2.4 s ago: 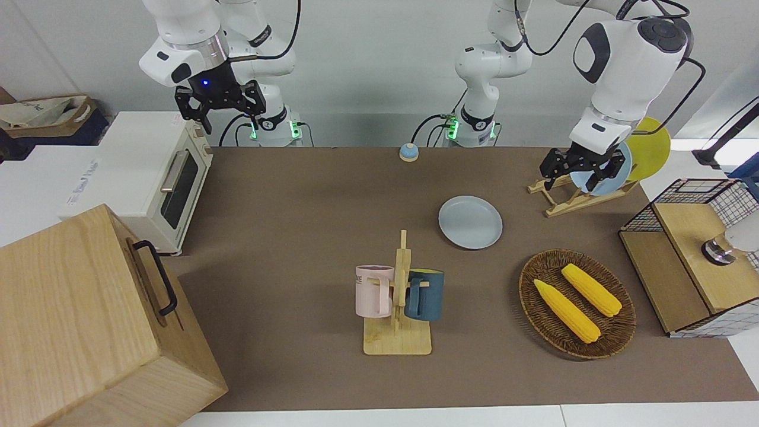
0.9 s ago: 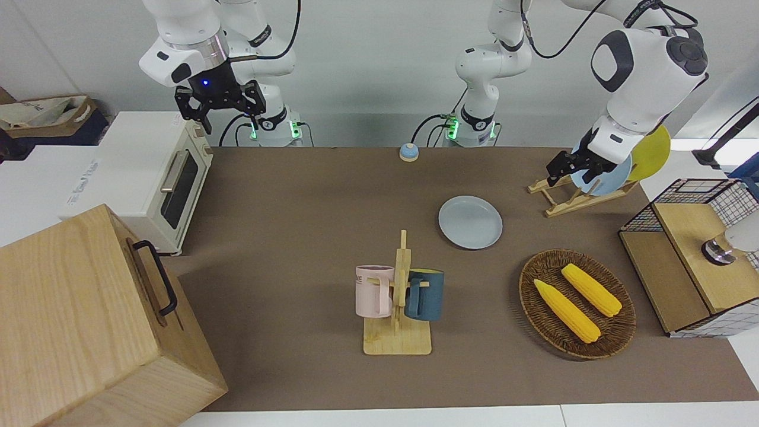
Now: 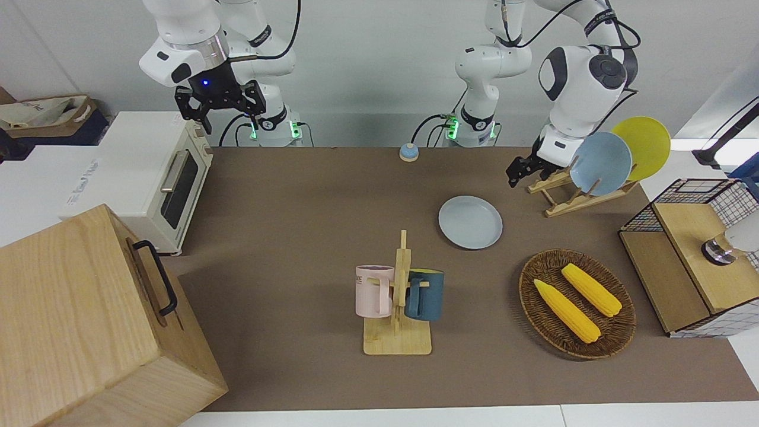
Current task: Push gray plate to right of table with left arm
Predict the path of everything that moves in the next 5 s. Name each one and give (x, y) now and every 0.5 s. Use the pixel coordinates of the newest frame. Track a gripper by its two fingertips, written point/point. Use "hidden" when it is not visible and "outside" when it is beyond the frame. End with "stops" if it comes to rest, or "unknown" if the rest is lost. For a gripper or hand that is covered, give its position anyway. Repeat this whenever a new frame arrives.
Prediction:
gray plate: (471, 222) (471, 222) (471, 222) (471, 222) (471, 222) (469, 223) (466, 221) (459, 221) (445, 220) (424, 222) (396, 223)
robot's left gripper: (513, 185)/(542, 178) (500, 194)/(527, 187) (492, 198)/(517, 191) (484, 205)/(509, 197) (478, 212)/(502, 205) (482, 213)/(495, 209) (488, 212)/(489, 212) (485, 212)/(486, 212) (468, 211)/(468, 210) (446, 212)/(446, 212) (420, 212)/(421, 212)

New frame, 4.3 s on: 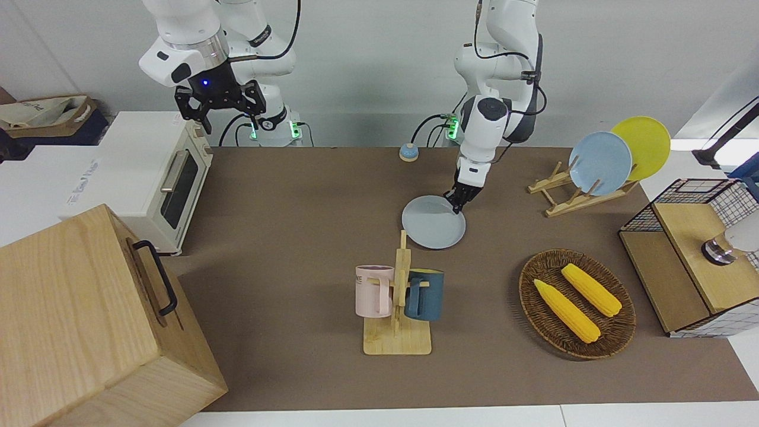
gray plate: (434, 222) (404, 223) (380, 224) (357, 226) (334, 227) (314, 225) (303, 223) stops
robot's left gripper: (455, 212)/(456, 212) (425, 212)/(426, 211) (402, 211)/(403, 210) (381, 213)/(382, 212) (358, 214)/(359, 213) (338, 213)/(338, 212) (328, 210)/(329, 209) (325, 210)/(326, 210) (317, 217)/(332, 210) (318, 221)/(343, 208) (341, 229)/(367, 213)

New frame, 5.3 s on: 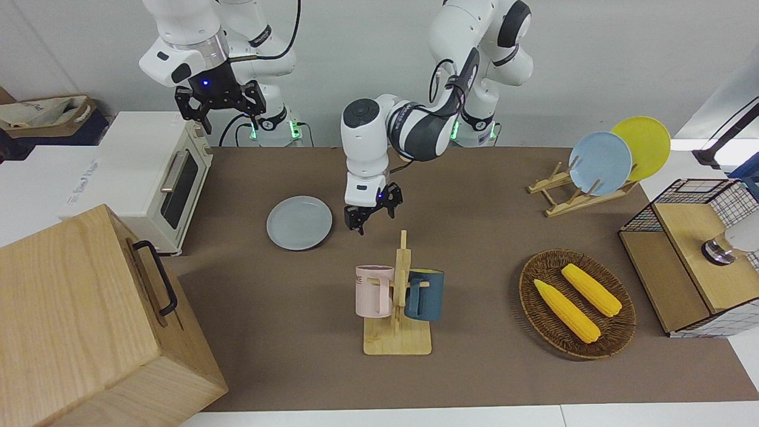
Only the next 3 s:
robot's left gripper: (361, 233)/(389, 217) (402, 211)/(434, 198) (458, 190)/(494, 179) (511, 174)/(549, 166) (552, 163)/(590, 157) (553, 173)/(590, 169) (538, 173)/(573, 170)

